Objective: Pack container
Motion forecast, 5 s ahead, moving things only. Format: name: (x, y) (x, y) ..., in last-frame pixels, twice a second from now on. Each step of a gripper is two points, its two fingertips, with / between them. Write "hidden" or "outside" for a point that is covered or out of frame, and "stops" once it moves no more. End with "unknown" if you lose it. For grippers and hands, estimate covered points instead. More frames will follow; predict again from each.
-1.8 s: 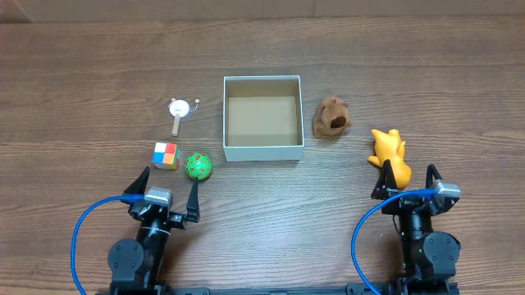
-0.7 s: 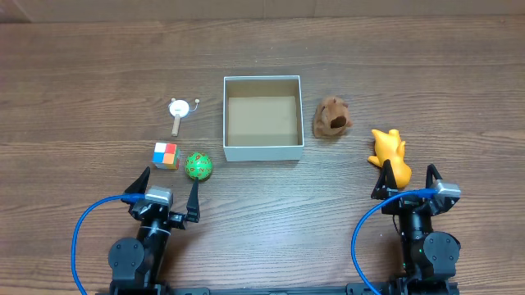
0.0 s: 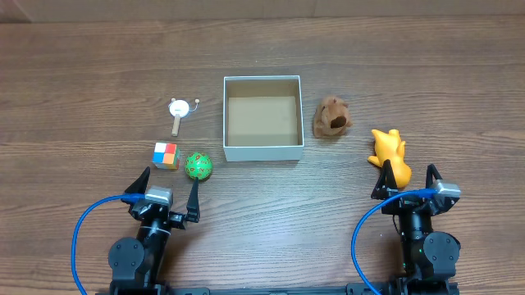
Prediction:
yellow rubber animal toy: (391, 158) (391, 158) (391, 158) (391, 158) (391, 158) (391, 158) (390, 159) (389, 163) (371, 115) (289, 97) (282, 105)
robot's right gripper: (388, 164)/(429, 168) (387, 162)/(429, 163) (392, 127)/(441, 129) (377, 136)/(421, 135) (382, 143)/(422, 146) (383, 152)/(409, 155) (385, 152)/(404, 154) (390, 160)/(391, 160) (388, 108)/(388, 108) (281, 98)/(282, 98) (282, 104)/(282, 103)

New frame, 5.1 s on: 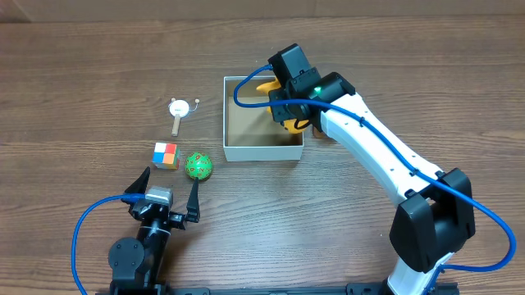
yellow rubber animal toy: (285, 107) (279, 109) (278, 112) (278, 115) stops
brown plush animal: (332, 117) (332, 117) hidden hidden hidden (332, 117) (332, 117) (332, 117) (332, 118) (318, 72) (242, 88)
robot's right gripper: (286, 103)/(286, 102) (280, 107)/(281, 107) (280, 107)/(280, 107) (274, 113)/(286, 112) (273, 109)/(292, 105) (350, 85)/(385, 87) (336, 105)/(370, 102) (326, 123)/(356, 119) (341, 122)/(342, 122) (328, 82)/(329, 81) (256, 97)/(257, 96)

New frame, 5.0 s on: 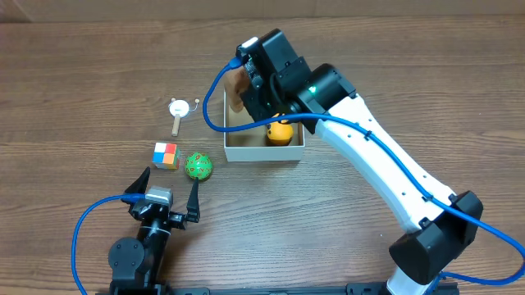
brown plush animal: (242, 88) (244, 105) (245, 108) stops
robot's left gripper: (151, 170)/(195, 179) (151, 170)/(195, 179) (151, 170)/(195, 179) (151, 170)/(195, 179) (151, 170)/(195, 179) (151, 170)/(195, 179) (151, 170)/(195, 179) (151, 170)/(195, 179) (137, 178)/(184, 183) (123, 171)/(170, 171) (135, 152)/(178, 156)
robot's right gripper: (256, 97)/(257, 96) (253, 109)/(254, 109) (242, 114)/(259, 102) (234, 119)/(266, 96) (285, 92)/(325, 84) (390, 86)/(430, 99) stops

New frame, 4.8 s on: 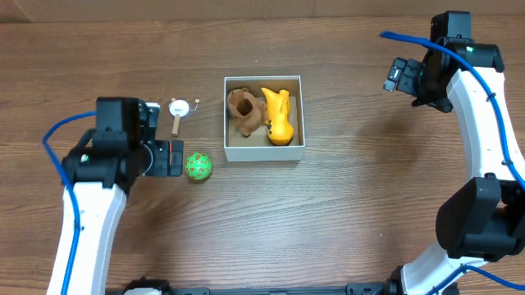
multicolored puzzle cube: (166, 156) (166, 156) (166, 156) hidden hidden hidden hidden (173, 90) hidden hidden hidden
robot's left gripper: (132, 153)/(177, 155) (139, 144)/(180, 151) (148, 151)/(185, 158) (151, 155)/(185, 161) (156, 159)/(183, 162) (161, 163)/(178, 164) (150, 142)/(169, 144) (164, 103)/(183, 102) (222, 102)/(240, 104) (255, 111)/(273, 119) (252, 129)/(269, 136)

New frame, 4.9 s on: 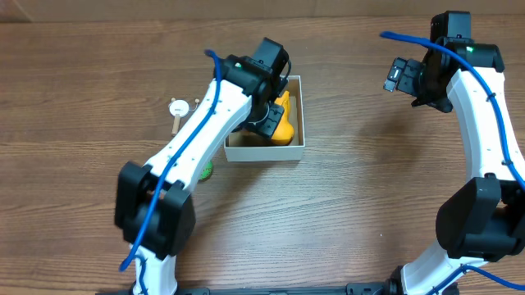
green ball with red markings: (199, 166) (199, 166) (199, 166) (199, 166) (199, 166) (199, 166) hidden (198, 164) (194, 157) (239, 108) (278, 115)
robot's left gripper: (253, 123)/(270, 131) (245, 134)/(261, 142) (240, 133)/(262, 143) (226, 99)/(251, 108) (195, 109)/(224, 114) (178, 167)/(208, 170) (164, 159)/(203, 160) (181, 166)/(212, 171) (191, 160)/(197, 161) (239, 99)/(244, 101) (275, 120)/(281, 123)

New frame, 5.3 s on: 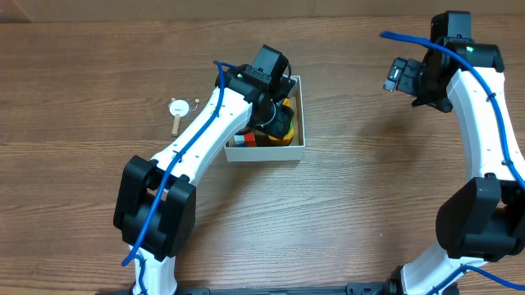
green ball with red markings: (280, 125) (285, 131) (288, 135) (287, 135) (283, 136) (281, 138) (284, 138) stops
robot's left gripper: (269, 123)/(287, 130) (267, 107)/(292, 117) (300, 120)/(300, 120) (296, 122)/(296, 122) (291, 141)/(291, 141) (288, 143)/(288, 143) (284, 124)/(286, 125) (216, 113)/(221, 113) (151, 104)/(172, 103) (160, 109)/(178, 110) (170, 123)/(187, 124)

